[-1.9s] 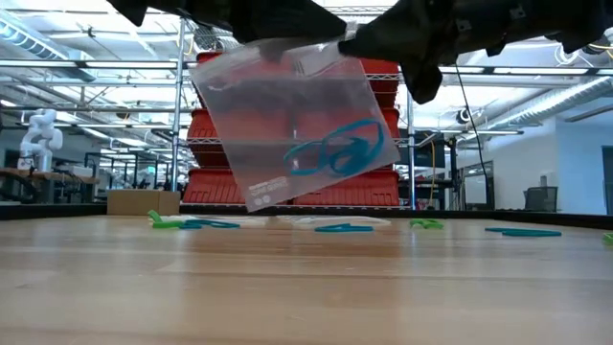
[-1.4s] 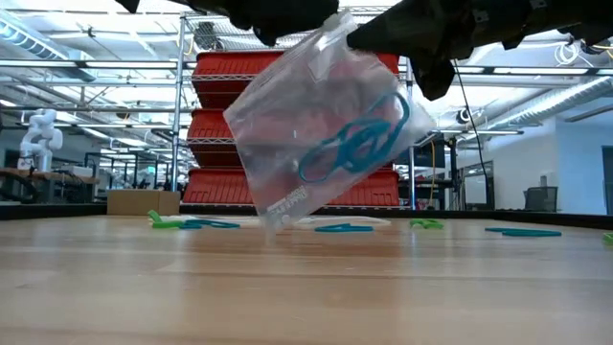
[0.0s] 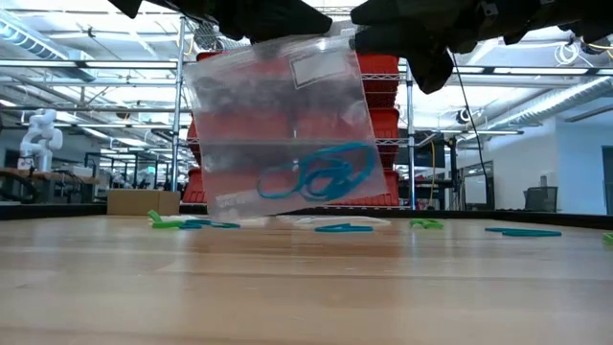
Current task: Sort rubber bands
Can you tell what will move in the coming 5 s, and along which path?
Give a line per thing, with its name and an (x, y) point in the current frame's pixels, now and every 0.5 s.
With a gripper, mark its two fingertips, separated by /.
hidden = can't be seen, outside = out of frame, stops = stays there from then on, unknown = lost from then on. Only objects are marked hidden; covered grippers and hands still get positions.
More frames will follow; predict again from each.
clear zipper bag with blue rubber bands: (286, 127) (275, 120) (281, 115) (291, 110) (300, 107) (303, 107) (304, 110) (302, 112) (294, 115) (291, 122) (279, 174)
robot's left gripper: (328, 29)/(327, 28) (329, 27)/(329, 27) (334, 16)/(334, 16) (335, 22)/(334, 17) (334, 17)/(330, 5) (336, 7)/outside (333, 17)/(333, 9) (339, 14)/(341, 8) (332, 30)/(332, 30) (329, 31)/(329, 31) (324, 40)/(320, 33)
robot's right gripper: (354, 20)/(351, 43) (345, 41)/(344, 52) (343, 46)/(343, 54) (341, 31)/(341, 31) (341, 29)/(341, 29) (339, 26)/(339, 26) (338, 29)/(338, 29) (338, 31)/(338, 31) (340, 29)/(340, 29) (344, 24)/(345, 29) (368, 18)/(366, 37)

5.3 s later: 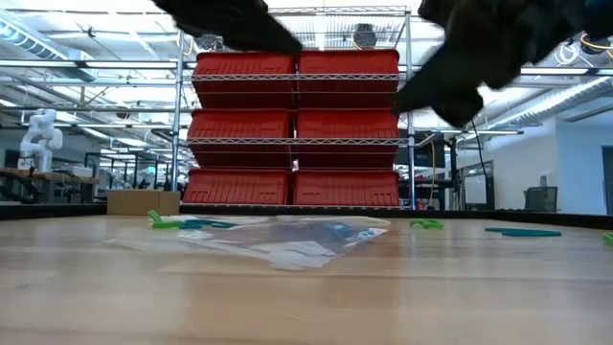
clear zipper bag with blue rubber bands: (261, 241) (261, 241) (213, 250) (211, 251) (208, 250) (233, 219) (279, 136) (290, 39) hidden (311, 0) hidden
robot's left gripper: (298, 51)/(286, 43) (187, 141)/(186, 141) (139, 228)/(139, 228) (125, 160)/(125, 160) (132, 153)/(132, 153) (182, 52)/(182, 52) outside outside (198, 0)/outside outside outside
robot's right gripper: (394, 100)/(390, 114) (373, 217)/(372, 216) (365, 212)/(365, 212) (280, 157)/(280, 163) (206, 235)/(209, 237) (235, 194)/(235, 194) (289, 53)/(289, 53) outside outside outside outside

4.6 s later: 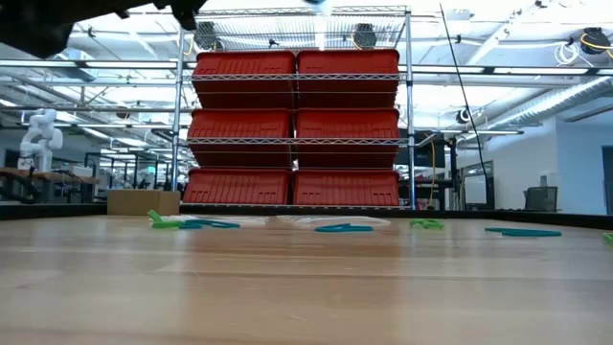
clear zipper bag with blue rubber bands: (311, 0) hidden hidden (320, 27) (314, 68) (308, 109) (317, 79) (329, 38) (335, 28) (330, 35) (322, 75)
robot's left gripper: outside outside outside (260, 36)/(260, 35) (263, 70)/(263, 69) (262, 75)/(262, 75) (263, 78)/(263, 76) outside outside outside (267, 21)/(267, 21)
robot's right gripper: outside outside outside outside outside/(319, 12) (293, 58)/(293, 60) (294, 25)/(294, 25) outside outside outside outside/(280, 0)

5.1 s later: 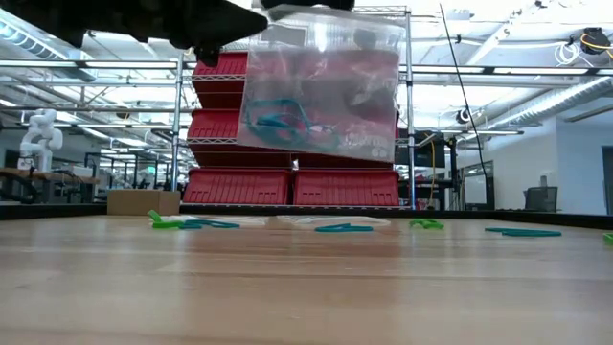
clear zipper bag with blue rubber bands: (321, 83) (319, 85) (298, 95) (282, 103) (287, 100) (287, 94) (291, 93) (290, 94) (284, 88) stops
robot's left gripper: (266, 25)/(266, 25) (267, 24)/(267, 24) (268, 22)/(268, 22) (268, 21)/(268, 21) (267, 18)/(267, 18) (267, 14)/(267, 14) (267, 16)/(267, 16) (267, 17)/(267, 17) (258, 5)/(258, 5) (257, 6)/(257, 6) (256, 12)/(256, 12)
robot's right gripper: outside/(272, 12) (269, 14)/(269, 14) (287, 33)/(287, 33) (316, 46)/(316, 46) (346, 61)/(346, 61) (355, 56)/(355, 59) (320, 21)/(321, 31) (325, 42)/(325, 42) (362, 61)/(362, 62) (375, 65)/(375, 67) (322, 31)/(323, 43)

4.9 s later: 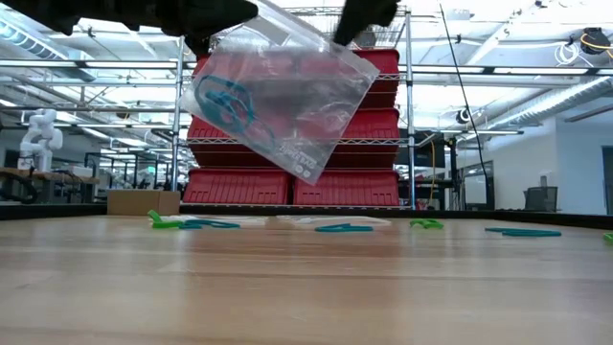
clear zipper bag with blue rubber bands: (282, 90) (279, 97) (335, 118) (398, 148) (433, 182) (445, 206) (448, 217) stops
empty clear zipper bag: (334, 221) (334, 221) (334, 221) (334, 221) (334, 221) (334, 221) (334, 221) (334, 221) (329, 221) (320, 221) (318, 221)
robot's left gripper: (256, 12)/(256, 12) (257, 24)/(257, 24) (258, 45)/(258, 41) (252, 71)/(253, 67) (250, 79)/(252, 77) (244, 110)/(247, 111) (237, 123)/(240, 125) (245, 107)/(248, 111) (251, 98)/(254, 102) (247, 105)/(250, 109) (246, 107)/(249, 110)
robot's right gripper: (338, 41)/(338, 50) (313, 77)/(313, 78) (365, 97)/(365, 97) (419, 116)/(419, 116) (449, 165)/(449, 165) (456, 180)/(455, 179) (387, 173)/(383, 173) (366, 194)/(364, 186) (357, 220)/(356, 210) (345, 216)/(345, 212) (335, 218)/(334, 208)

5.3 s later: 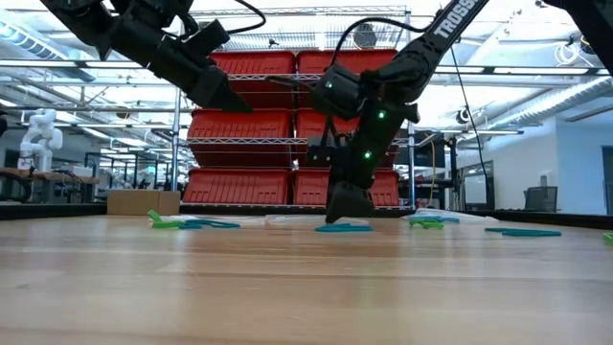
empty clear zipper bag: (318, 221) (329, 201) (320, 137) (319, 119) (318, 108) (318, 110) (318, 112) (315, 114) (301, 121) (292, 115) (297, 114)
robot's left gripper: (246, 106)/(249, 109) (250, 103)/(253, 105) (268, 74)/(267, 71) (274, 49)/(269, 38) (287, 54)/(283, 42) (285, 47)/(285, 45) (285, 47)/(285, 47) (285, 48)/(285, 48) (285, 53)/(285, 53) (284, 48)/(284, 48) (281, 49)/(281, 49)
robot's right gripper: (328, 219)/(328, 211) (336, 191)/(336, 191) (345, 82)/(345, 82) (348, 66)/(348, 66) (345, 63)/(345, 63) (348, 65)/(348, 65) (313, 29)/(315, 35) (291, 45)/(295, 51) (294, 49)/(294, 49) (323, 78)/(323, 78) (325, 63)/(327, 65)

